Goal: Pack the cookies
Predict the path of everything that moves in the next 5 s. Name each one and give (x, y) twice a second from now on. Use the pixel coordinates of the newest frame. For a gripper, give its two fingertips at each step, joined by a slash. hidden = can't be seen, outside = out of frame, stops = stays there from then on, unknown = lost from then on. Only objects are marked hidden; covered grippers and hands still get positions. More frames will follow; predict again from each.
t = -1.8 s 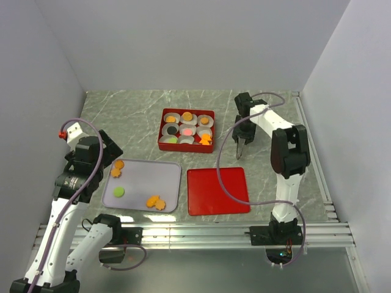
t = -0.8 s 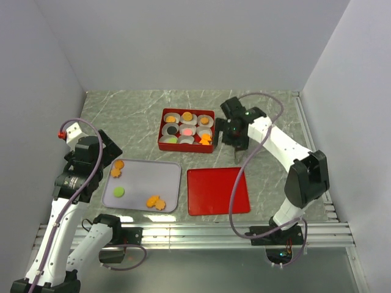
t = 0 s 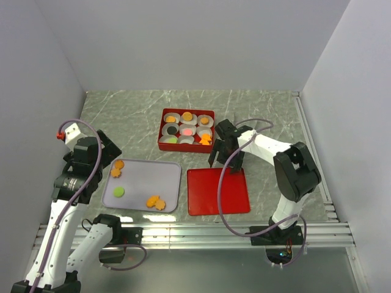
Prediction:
red tin lid: (218, 191) (218, 191) (222, 192) (237, 189) (238, 183) (232, 146) (217, 94) (193, 81) (191, 75) (193, 86) (193, 93)
robot's left gripper: (93, 160)/(113, 145) (94, 160)/(113, 145) (94, 160)/(114, 145) (94, 160)/(114, 146) (96, 159)/(117, 146) (146, 139)/(157, 125) (169, 136)/(165, 114) (177, 124)/(172, 100) (176, 111)/(171, 96) (170, 95)/(168, 91) (169, 93)/(168, 91)
robot's right gripper: (212, 167)/(229, 173) (212, 167)/(228, 173) (216, 170)/(221, 172) (215, 180)/(215, 180) (222, 171)/(222, 171) (215, 133)/(215, 133) (213, 78)/(213, 78) (192, 65)/(192, 65) (191, 62)/(191, 62) (198, 85)/(198, 85) (201, 107)/(201, 107)

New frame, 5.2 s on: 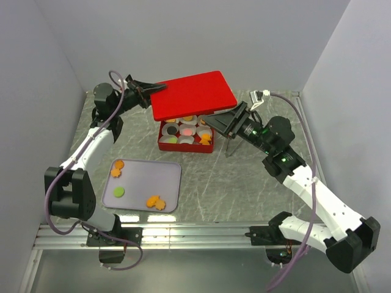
red tin lid: (192, 95) (188, 89) (190, 95) (191, 99) (192, 97) (193, 101) (187, 111) (184, 116) (183, 119) (184, 123) (185, 126)
robot's left gripper: (167, 87)/(166, 85) (165, 78)/(165, 76) (170, 88)/(170, 86) (174, 83)/(174, 81) (176, 94)/(176, 80) (139, 117)/(142, 99) (133, 114)/(144, 101) (145, 118)/(157, 108) (156, 129)/(167, 120) (160, 134)/(172, 127) (160, 128)/(173, 121)
robot's right gripper: (204, 116)/(206, 120) (236, 116)/(239, 123) (231, 95)/(232, 104) (217, 99)/(218, 103) (215, 99)/(215, 100) (216, 95)/(216, 96) (205, 110)/(205, 111) (200, 112)/(200, 113) (200, 118)/(201, 119) (202, 124)/(203, 126) (205, 128)/(209, 133)

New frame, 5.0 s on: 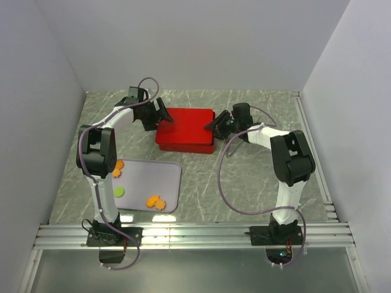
red tin lid: (185, 126) (186, 126) (187, 126) (188, 125) (188, 125) (188, 125) (196, 125) stops
red cookie tin: (187, 131) (187, 131) (187, 131) (188, 130) (188, 130) (189, 130) (198, 130) stops
robot's left gripper: (160, 128)/(173, 121) (161, 130)/(175, 123) (163, 129)/(179, 121) (163, 124)/(179, 117) (163, 128)/(180, 121) (165, 130)/(179, 121) (172, 133)/(185, 125) (169, 131)/(184, 122) (161, 114)/(176, 107) (163, 115)/(164, 115) (164, 122)/(164, 122)
robot's right gripper: (205, 127)/(209, 133) (214, 128)/(219, 133) (215, 131)/(220, 137) (209, 131)/(214, 136) (209, 132)/(214, 138) (206, 120)/(214, 130) (232, 124)/(239, 136) (235, 126)/(240, 136) (236, 123)/(238, 127) (235, 128)/(236, 129) (229, 129)/(230, 130)

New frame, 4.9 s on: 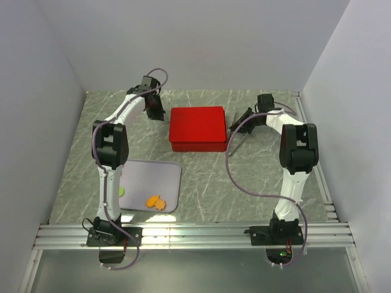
red tin lid: (197, 125) (199, 125) (198, 125) (197, 126) (196, 126) (196, 126) (196, 126) (196, 126) (196, 127) (193, 134) (192, 141)
red cookie tin: (199, 130) (199, 130) (198, 130) (197, 130) (196, 131) (196, 131) (196, 131) (196, 131) (196, 132) (193, 138) (192, 144)
robot's left gripper: (163, 120)/(164, 120) (171, 124)/(171, 124) (170, 132)/(170, 132) (169, 134)/(169, 134) (166, 145)/(166, 145) (163, 145)/(163, 145) (163, 159)/(163, 159) (165, 162)/(165, 162) stops
robot's right gripper: (231, 129)/(231, 130) (225, 129)/(226, 130) (225, 129)/(225, 130) (225, 133)/(225, 134) (229, 138)/(229, 138) (230, 91)/(231, 92) (210, 95)/(215, 99) (202, 99)/(207, 102) (202, 105)/(208, 108) (202, 115)/(207, 118) (202, 122)/(207, 124)

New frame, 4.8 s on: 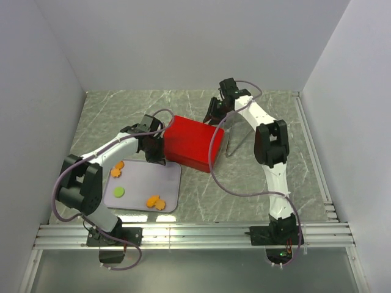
robot's left gripper: (165, 164)/(165, 164) (167, 166)/(167, 166) (165, 159)/(165, 159) (164, 161)/(164, 161) (162, 156)/(162, 156) (150, 141)/(165, 138) (140, 121)/(162, 117) (126, 128)/(149, 127) (109, 149)/(129, 142) (105, 149)/(125, 141) (109, 142)/(129, 137)
robot's right gripper: (203, 123)/(208, 125) (204, 133)/(207, 134) (195, 125)/(197, 126) (192, 154)/(194, 155) (193, 152)/(195, 153) (192, 143)/(199, 142) (211, 157)/(221, 153) (228, 151)/(247, 146) (251, 140)/(271, 142) (262, 140)/(281, 145) (257, 134)/(276, 137)

